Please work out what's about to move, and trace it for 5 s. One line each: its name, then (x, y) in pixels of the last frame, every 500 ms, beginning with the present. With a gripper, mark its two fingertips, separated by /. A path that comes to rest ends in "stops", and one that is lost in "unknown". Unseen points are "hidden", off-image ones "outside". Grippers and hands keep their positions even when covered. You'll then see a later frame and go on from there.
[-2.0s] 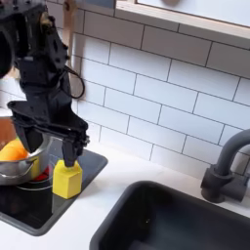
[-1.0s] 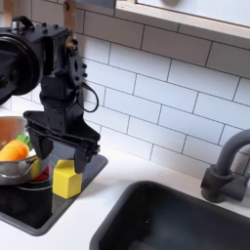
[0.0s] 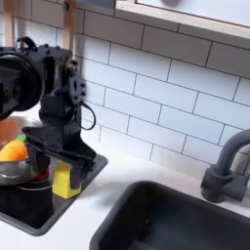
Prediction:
gripper: (50, 163)/(80, 175) (41, 177)/(72, 190) (42, 175)/(73, 187) (42, 178)/(74, 189) (43, 178)/(74, 189) (44, 175)/(75, 187) (43, 175)/(75, 187) (43, 175)/(75, 187) (46, 170)/(76, 179) (54, 170)/(85, 176) (54, 171)/(84, 178)

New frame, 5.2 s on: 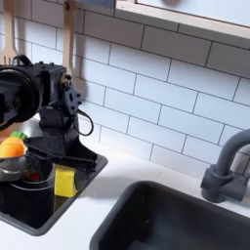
yellow hexagonal block: (67, 179) (65, 178) (63, 182) (66, 170) (70, 158) (73, 146) (61, 130) (38, 117) (21, 116) (9, 120) (5, 127)
steel pot: (18, 147) (17, 146) (19, 141) stops
orange toy carrot: (12, 148) (11, 145) (24, 146) (23, 145) (22, 145) (21, 144) (18, 142) (19, 143) stops
gripper: (52, 171)/(82, 178) (54, 169)/(82, 176) (55, 177)/(77, 183) (59, 174)/(82, 179) (65, 158)/(88, 162) (67, 141)/(90, 142) (59, 122)/(81, 123) (32, 110)/(53, 111) (13, 105)/(34, 108) (1, 109)/(22, 113) outside/(15, 124)

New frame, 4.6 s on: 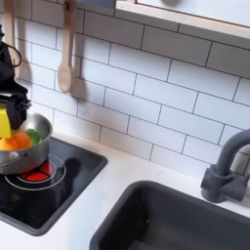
yellow hexagonal block: (6, 120) (5, 129) (4, 137) (4, 138) (4, 140) (8, 151) (14, 162) (20, 171) (24, 173) (23, 171) (14, 165)
steel pot: (20, 141) (20, 141) (20, 141) (20, 142) (20, 142) (25, 149) (29, 157) (31, 162) (33, 164) (32, 163) (27, 156)
orange toy carrot: (18, 142) (21, 143) (24, 144) (24, 144) (24, 144) (35, 150) (41, 156) (43, 158) (44, 161) (42, 159) (32, 152)
gripper: outside/(20, 116) outside/(15, 125) outside/(16, 131) outside/(16, 130) outside/(17, 137) (0, 140)/(28, 146) (6, 153)/(34, 160) (14, 167)/(43, 175) (19, 165)/(47, 172) (23, 148)/(51, 154) (9, 142)/(37, 149)

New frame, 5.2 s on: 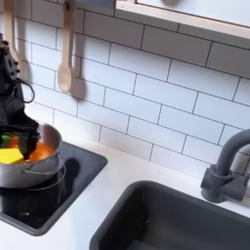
yellow hexagonal block: (10, 162) (4, 148) (2, 140) (2, 137) (4, 141) (4, 150) (10, 165) (24, 176) (27, 178) stops
steel pot: (25, 154) (18, 141) (15, 134) (15, 132) (16, 134) (18, 142) (23, 155) (30, 166) (32, 168) stops
orange toy carrot: (28, 150) (18, 139) (15, 132) (13, 130) (14, 132) (16, 141) (21, 154) (29, 163) (30, 165) stops
gripper: outside/(26, 147) outside/(14, 139) outside/(11, 126) outside/(14, 129) outside/(18, 129) outside/(17, 141) outside/(28, 158) (22, 162)/(52, 168) (25, 147)/(55, 153) (28, 138)/(58, 142) (31, 147)/(62, 152)

